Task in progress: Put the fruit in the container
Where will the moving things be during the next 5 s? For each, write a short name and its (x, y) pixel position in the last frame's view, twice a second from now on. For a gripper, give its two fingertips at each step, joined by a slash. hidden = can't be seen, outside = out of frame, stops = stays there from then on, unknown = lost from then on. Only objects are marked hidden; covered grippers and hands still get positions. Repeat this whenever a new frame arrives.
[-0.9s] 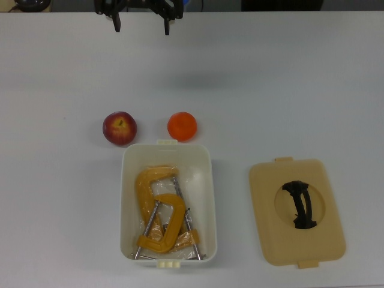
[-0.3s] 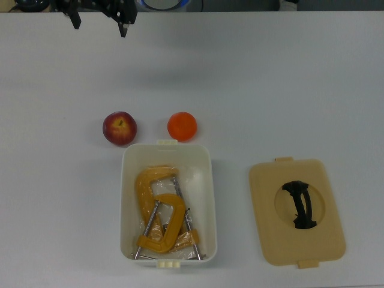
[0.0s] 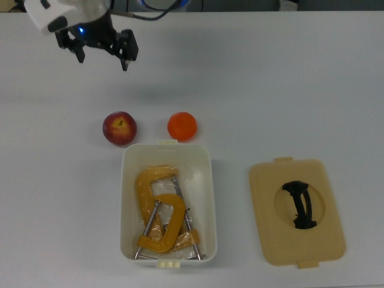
red apple: (120, 128) (120, 128) (124, 130) (122, 128) (124, 111) (144, 150) (147, 175) (148, 181) stops
orange: (182, 127) (182, 127) (182, 127) (182, 127) (182, 127) (182, 127) (182, 127) (182, 127) (182, 127) (183, 127) (179, 118)
gripper: (84, 60)/(124, 67) (92, 104)/(128, 110) (107, 126)/(142, 129) (107, 127)/(138, 130) (105, 106)/(143, 110) (124, 143)/(165, 147) (136, 149)/(179, 157) (165, 110)/(205, 107) (167, 117)/(201, 110) (167, 125)/(198, 118) (166, 123)/(194, 118)

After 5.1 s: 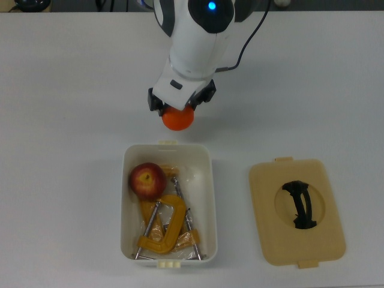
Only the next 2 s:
orange: (178, 115) (178, 121) (184, 158) (193, 183) (193, 183)
gripper: (162, 114)/(191, 109) (158, 109)/(191, 107) (164, 151)/(199, 151) (153, 138)/(195, 141) (155, 81)/(197, 85)

